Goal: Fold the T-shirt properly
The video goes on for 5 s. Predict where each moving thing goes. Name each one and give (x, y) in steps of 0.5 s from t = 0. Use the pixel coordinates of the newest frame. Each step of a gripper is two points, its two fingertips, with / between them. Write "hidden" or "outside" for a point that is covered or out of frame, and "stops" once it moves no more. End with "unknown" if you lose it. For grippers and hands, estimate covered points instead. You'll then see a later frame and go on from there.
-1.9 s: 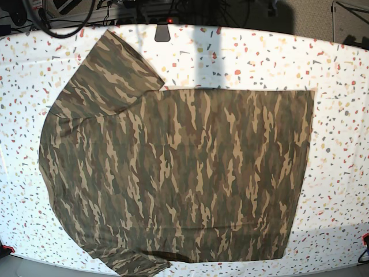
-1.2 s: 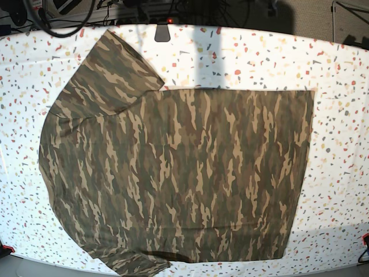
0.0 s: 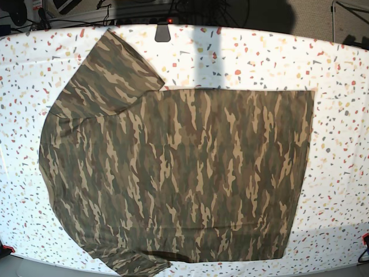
robot's left gripper: outside (303, 32)/(290, 25) (322, 82)/(313, 71) (309, 91)/(302, 80) (311, 100)/(305, 90) (312, 102)/(306, 92) (300, 89)/(295, 78) (294, 98)/(289, 87) (305, 101)/(302, 95) (308, 88)/(307, 88) (305, 88)/(304, 87)
robot's right gripper: outside (105, 10)/(98, 15) (75, 28)/(69, 33) (75, 29)/(69, 34) (72, 30)/(66, 36) (72, 30)/(65, 35) (70, 40)/(64, 45) (68, 36)/(61, 41) (68, 36)/(61, 41) (65, 45)/(59, 50) (73, 48)/(67, 61)

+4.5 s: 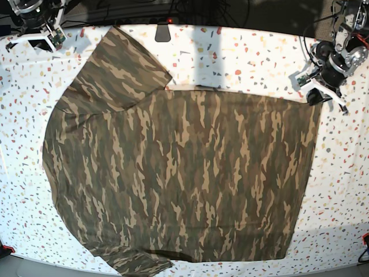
camouflage T-shirt: (172, 165) (172, 165) (172, 165) (172, 165) (172, 165) (176, 158) (173, 140) (176, 125) (176, 130) (176, 148) (176, 151)
robot's left gripper: (308, 88)/(307, 88) (305, 88)/(304, 87) (304, 88)/(304, 88) (304, 88)/(304, 88) (303, 88)/(303, 88) (302, 82)/(301, 82) (303, 57)/(303, 57) (319, 43)/(319, 43) (330, 84)/(329, 83) (327, 109)/(326, 109) (317, 119)/(317, 119)
robot's right gripper: (65, 45)/(59, 50) (73, 48)/(67, 61) (90, 54)/(87, 66) (95, 60)/(93, 72) (96, 58)/(96, 59) (105, 58)/(105, 59) (92, 32)/(92, 32) (97, 7)/(96, 8) (70, 74)/(70, 75) (65, 104)/(64, 104) (73, 111)/(72, 112)

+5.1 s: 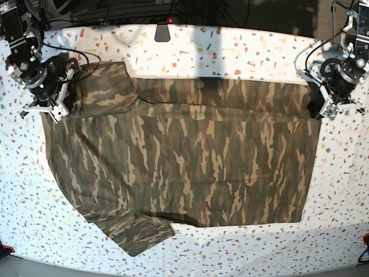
robot's left gripper: (318, 118)/(318, 117) (320, 120)/(320, 119) (329, 120)/(318, 115) (326, 119)/(317, 110) (320, 90)/(313, 80) (323, 90)/(318, 82) (319, 84)/(319, 83) (319, 84)/(319, 84) (319, 84)/(319, 84) (318, 84)/(317, 84) (322, 81)/(321, 80)
robot's right gripper: (73, 113)/(72, 113) (77, 115)/(76, 115) (78, 120)/(70, 126) (70, 132)/(61, 138) (70, 132)/(61, 138) (72, 130)/(63, 136) (73, 106)/(64, 115) (74, 62)/(68, 72) (69, 57)/(63, 67) (63, 71)/(57, 80) (57, 73)/(56, 74)

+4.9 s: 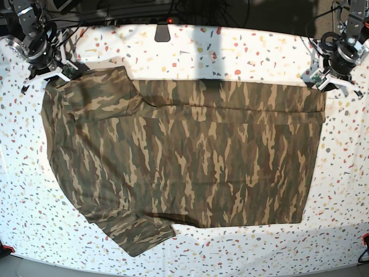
camouflage T-shirt: (176, 152) (179, 136) (174, 113) stops
robot's left gripper: (319, 83)/(319, 82) (320, 57)/(320, 56) (324, 47)/(324, 47) (339, 64)/(329, 51) (360, 99)/(347, 88) (358, 136)/(345, 131) (341, 175)/(329, 175) (326, 182)/(315, 184) (315, 181)/(303, 182) (309, 179)/(303, 179) (296, 180)/(296, 180)
robot's right gripper: (59, 74)/(59, 75) (55, 50)/(54, 51) (49, 30)/(48, 31) (49, 23)/(41, 34) (40, 54)/(29, 63) (55, 99)/(43, 105) (66, 161)/(55, 165) (74, 180)/(64, 182) (72, 184)/(62, 187) (72, 182)/(62, 184) (73, 185)/(63, 188)

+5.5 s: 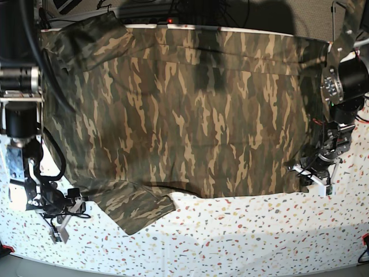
robot's right gripper: (86, 211)/(76, 213) (81, 191)/(71, 192) (82, 186)/(72, 189) (83, 182)/(68, 188) (81, 176)/(65, 180) (76, 173)/(75, 173) (65, 179)/(53, 181) (73, 171)/(62, 172) (67, 184)/(56, 185) (71, 174)/(59, 175) (69, 166)/(57, 168)

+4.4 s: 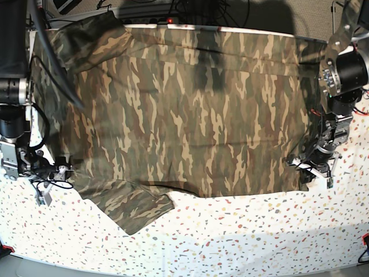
camouflage T-shirt: (174, 113) (174, 113) (174, 113) (172, 116) (170, 120) (170, 121) (169, 118) (163, 101) (162, 89) (162, 80) (162, 79)
robot's left gripper: (297, 175)/(296, 175) (296, 175)/(296, 175) (296, 175)/(296, 175) (296, 175)/(296, 175) (290, 182)/(290, 182) (284, 188)/(283, 188) (305, 185)/(304, 184) (302, 155)/(302, 155) (324, 126)/(323, 125) (320, 103)/(320, 103) (330, 104)/(313, 100)
robot's right gripper: (73, 178)/(62, 178) (69, 168)/(57, 170) (69, 162)/(62, 163) (67, 175)/(66, 175) (66, 192)/(65, 192) (69, 177)/(68, 178) (63, 162)/(62, 163) (34, 141)/(33, 141) (21, 109)/(20, 109) (24, 88)/(23, 88) (36, 103)/(22, 103)

